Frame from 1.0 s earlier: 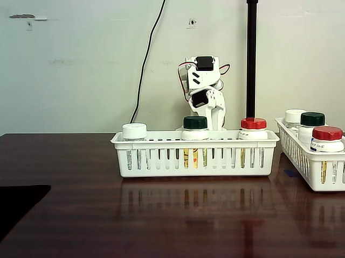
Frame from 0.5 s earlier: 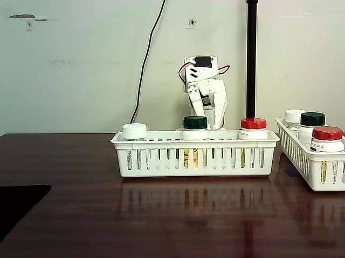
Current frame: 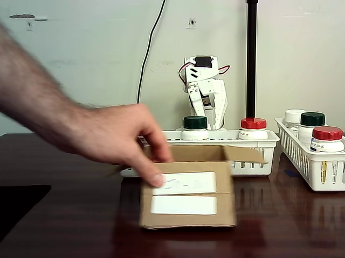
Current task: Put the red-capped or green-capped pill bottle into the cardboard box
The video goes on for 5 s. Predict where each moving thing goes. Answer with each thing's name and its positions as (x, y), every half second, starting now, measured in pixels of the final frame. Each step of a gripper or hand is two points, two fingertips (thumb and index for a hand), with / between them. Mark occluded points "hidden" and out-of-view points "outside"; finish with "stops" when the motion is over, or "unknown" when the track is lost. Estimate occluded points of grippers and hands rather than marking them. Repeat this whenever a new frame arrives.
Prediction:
cardboard box labelled JOHN: (188, 186) (198, 182) stops
green-capped pill bottle: (195, 144) (195, 144) (195, 144) (195, 144) (195, 144) (198, 105) (186, 146) (182, 162) stops
red-capped pill bottle: (326, 156) (326, 156) (326, 156) (326, 156) (326, 156) (326, 156) (325, 155) (325, 156) (324, 139) (304, 97) (240, 102)
white robot gripper: (209, 130)/(217, 129) (209, 130)/(217, 129) (221, 104)/(230, 104) (238, 78)/(268, 76) (295, 77)/(322, 77) (307, 99)/(336, 99) (305, 128)/(337, 124) (311, 141)/(338, 134) (317, 123)/(335, 116) (298, 78)/(317, 74) (222, 84)/(256, 84)
human hand: (160, 184)/(169, 167) (125, 106)/(122, 99) outside outside (189, 116)/(202, 105) (195, 91)/(209, 81) (184, 127)/(205, 111) outside outside outside outside

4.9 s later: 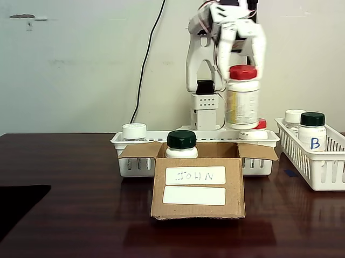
cardboard box labelled JOHN: (198, 181) (198, 181) (200, 180) (200, 180) (200, 180) (200, 180) (200, 180) (156, 177) (47, 171) (3, 165) (3, 166)
red-capped pill bottle: (243, 97) (228, 121) (218, 148) (218, 154) (218, 160) (218, 160) (218, 160) (218, 160) hidden hidden hidden
white robot gripper: (226, 80)/(259, 78) (209, 104)/(243, 104) (198, 132)/(232, 131) (195, 116)/(232, 115) (199, 102)/(231, 102) (215, 109)/(222, 109) (207, 128)/(216, 127) (209, 140)/(219, 139) (218, 139)/(226, 138) (223, 139)/(228, 138) (222, 140)/(227, 139)

